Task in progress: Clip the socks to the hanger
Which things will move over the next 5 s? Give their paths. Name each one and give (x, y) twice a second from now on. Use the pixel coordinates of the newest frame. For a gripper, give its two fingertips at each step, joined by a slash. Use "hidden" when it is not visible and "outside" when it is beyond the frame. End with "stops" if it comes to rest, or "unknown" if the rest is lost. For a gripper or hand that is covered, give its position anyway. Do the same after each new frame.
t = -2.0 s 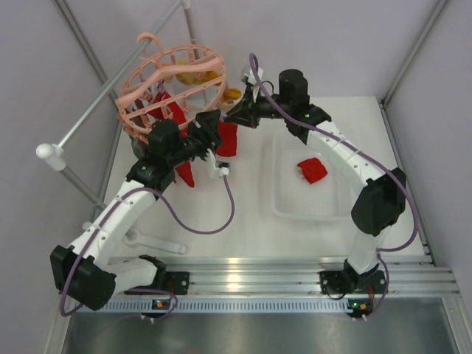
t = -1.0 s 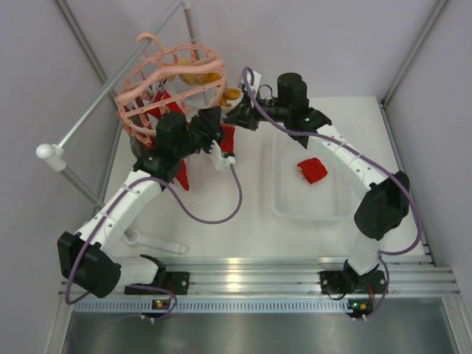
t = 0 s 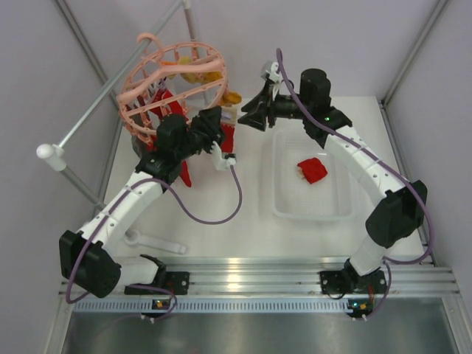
red sock with beige cuff: (312, 170) (312, 170) (312, 170) (312, 170) (312, 170) (312, 170) (312, 170) (312, 170) (313, 170) (301, 164) (301, 174)
robot's right gripper: (238, 120)/(241, 110) (223, 121)/(226, 111) (222, 119)/(222, 117) (222, 118)/(222, 116) (222, 118)/(223, 116) (226, 126)/(231, 108) (290, 144)/(300, 123) (314, 173)/(317, 155) (300, 167)/(305, 161) (294, 151)/(295, 151) (296, 166)/(296, 166)

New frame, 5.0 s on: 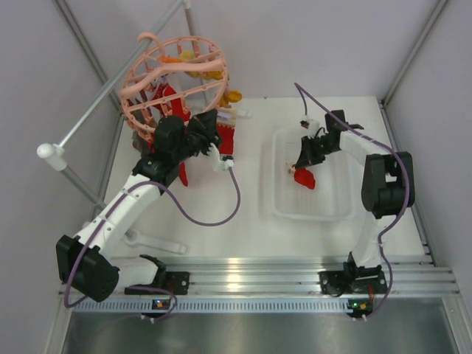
red sock with beige cuff: (302, 176) (303, 170) (303, 165) (302, 159) (308, 176) (309, 191) (309, 195) (308, 195) (308, 195) (308, 195) (304, 187)
robot's right gripper: (297, 167)/(297, 167) (302, 163)/(304, 162) (303, 149)/(304, 149) (302, 149)/(303, 148) (315, 175)/(315, 175) (313, 183)/(318, 175) (292, 189)/(301, 181) (294, 186)/(304, 179) (299, 182)/(301, 181) (291, 188)/(301, 180) (296, 180)/(297, 180)

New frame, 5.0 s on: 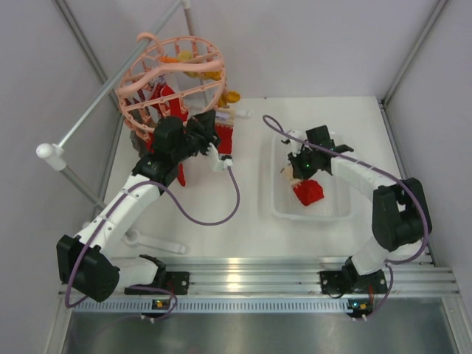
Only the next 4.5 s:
red sock with beige cuff: (224, 133) (224, 133) (223, 133) (223, 134) (223, 135) (223, 136) (223, 136) (219, 136) (214, 145) (217, 147)
red sock with beige cuff: (304, 187) (267, 143) (258, 150) (249, 147) (238, 141) (235, 136) (235, 135) (236, 135) (226, 129) (224, 136)
robot's left gripper: (214, 113)/(213, 114) (214, 112)/(214, 113) (214, 113)/(214, 114) (215, 113)/(214, 114) (215, 113)/(215, 114) (215, 114)/(215, 114) (218, 110)/(214, 123) (212, 117)/(212, 139) (211, 147)/(220, 176) (210, 159)/(225, 178)
robot's right gripper: (295, 175)/(296, 175) (264, 130)/(264, 129) (245, 132)/(245, 131) (240, 131)/(240, 130) (234, 129)/(235, 128) (231, 122)/(231, 121) (230, 121)/(231, 121) (231, 120)/(231, 119) (240, 127)/(247, 116) (277, 151)/(295, 130)

